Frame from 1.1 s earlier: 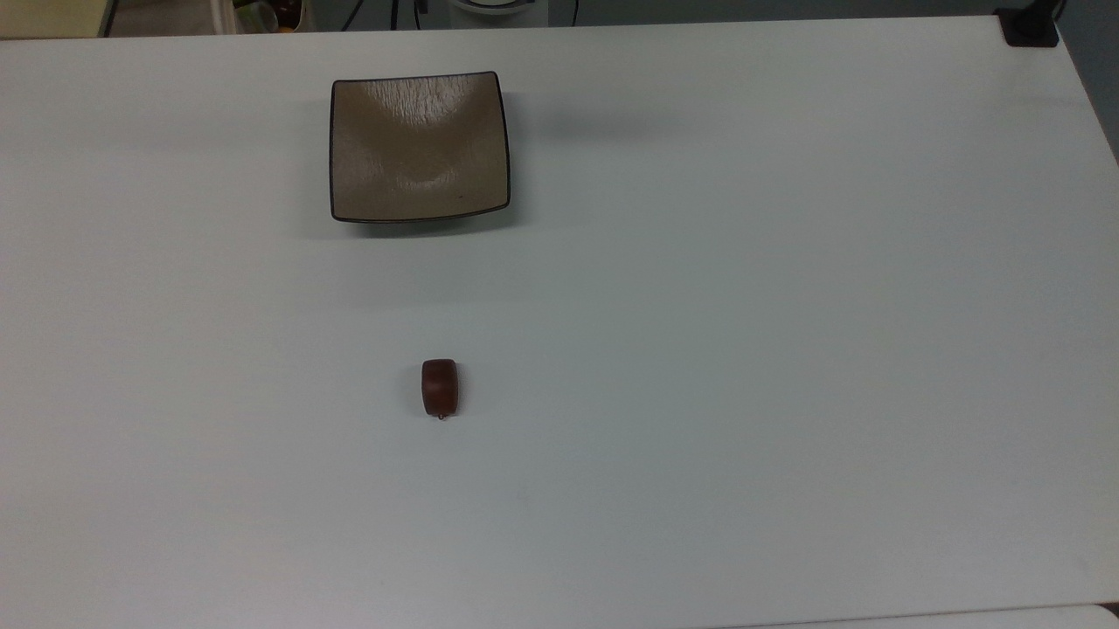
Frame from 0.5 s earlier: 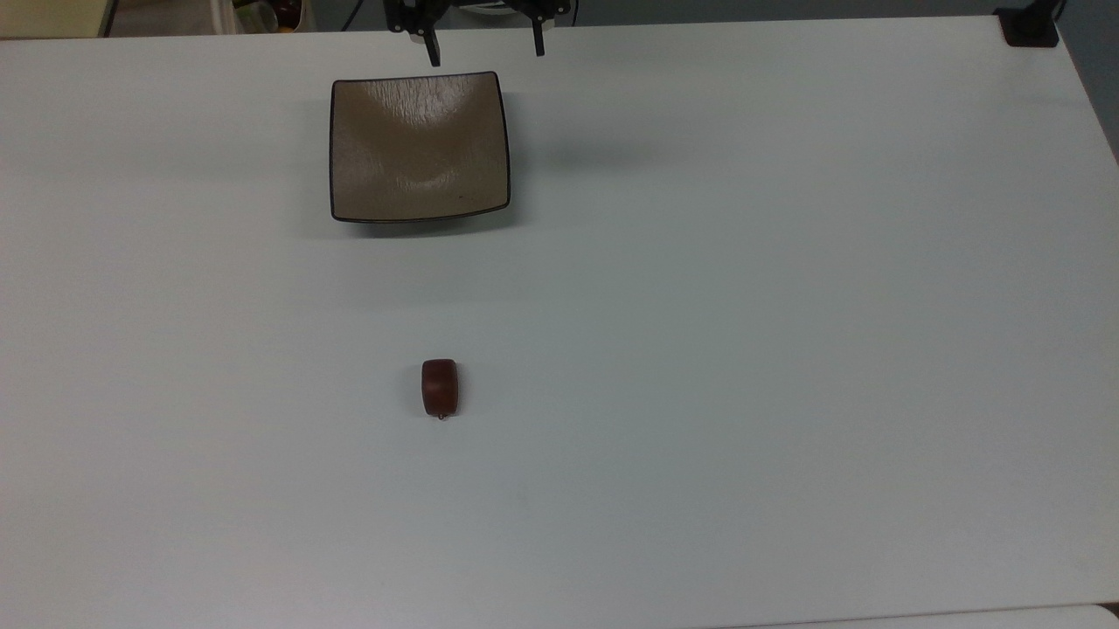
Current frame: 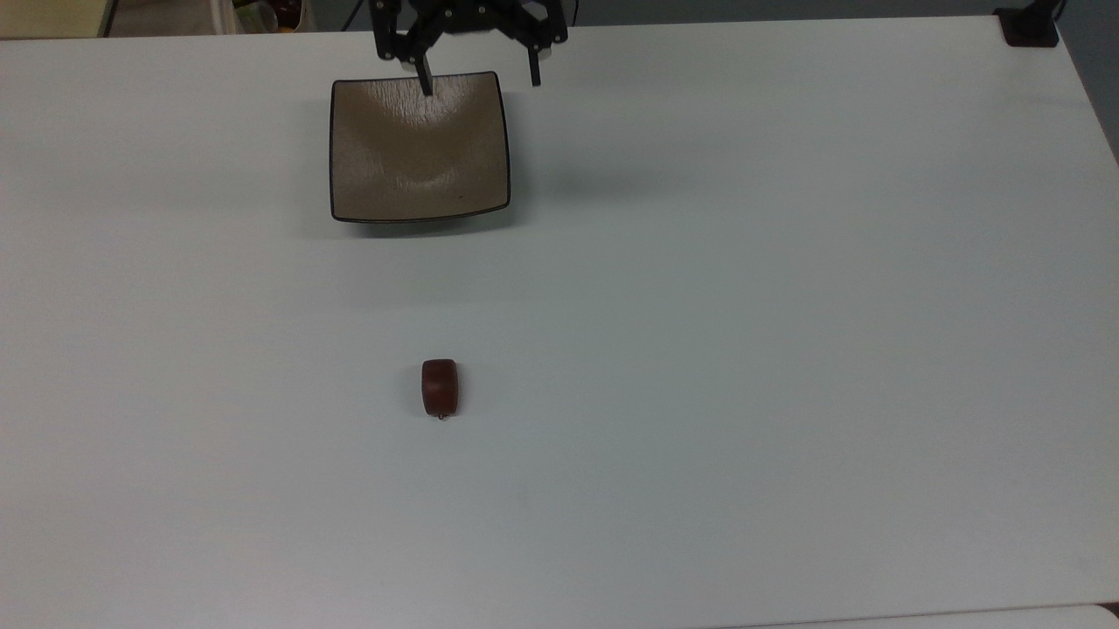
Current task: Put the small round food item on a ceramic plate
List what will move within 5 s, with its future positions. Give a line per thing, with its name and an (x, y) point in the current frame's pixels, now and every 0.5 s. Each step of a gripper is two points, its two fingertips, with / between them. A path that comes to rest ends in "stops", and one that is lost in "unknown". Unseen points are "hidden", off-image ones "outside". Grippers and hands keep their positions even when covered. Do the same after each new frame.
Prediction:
small reddish-brown sausage: (439, 388) (439, 388) (439, 388) (439, 388) (439, 388) (439, 388) (439, 388) (440, 388) (443, 389) (438, 341) (452, 195)
gripper: (432, 90)/(529, 80) (417, 158)/(516, 150) (401, 243)/(496, 239) (391, 311)/(481, 310) (388, 345)/(473, 346) (392, 364)/(473, 365) (398, 379)/(477, 379) (414, 390)/(472, 390) (433, 393)/(459, 393) (426, 366)/(454, 365) (432, 194)/(465, 191)

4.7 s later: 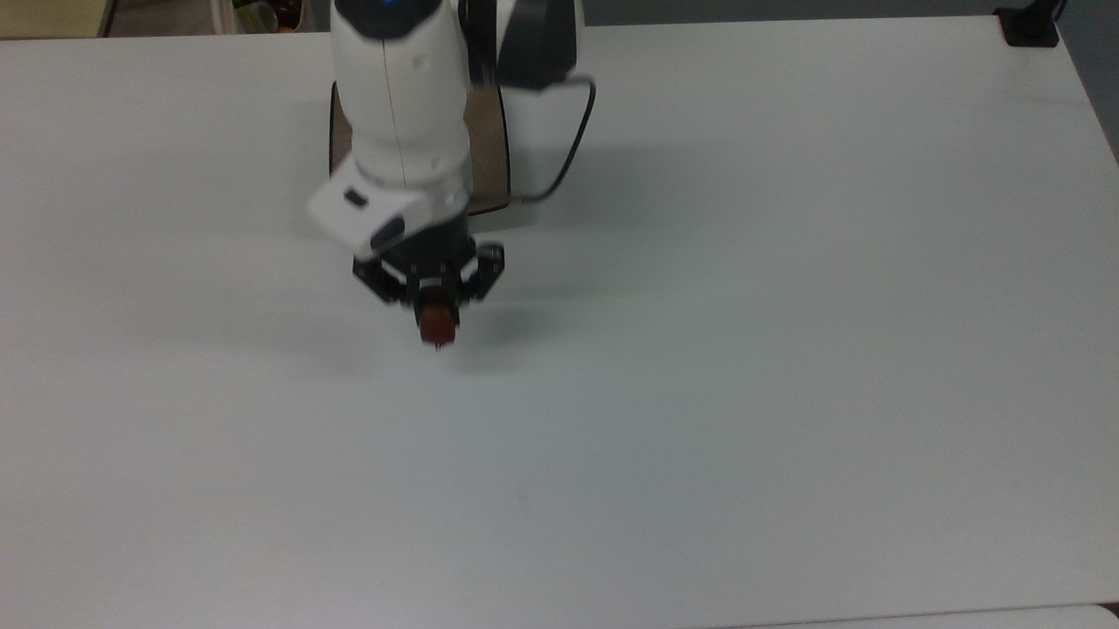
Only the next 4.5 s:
small reddish-brown sausage: (435, 314) (460, 135) (481, 74) (477, 90) (458, 128) (441, 144) (428, 155) stops
gripper: (423, 320)/(452, 319) (443, 131)/(476, 126) (465, 74)/(494, 68) (467, 95)/(493, 89) (449, 136)/(474, 131) (428, 159)/(452, 156) (416, 162)/(445, 159) (393, 148)/(464, 138) (400, 93)/(488, 85) (419, 58)/(515, 54)

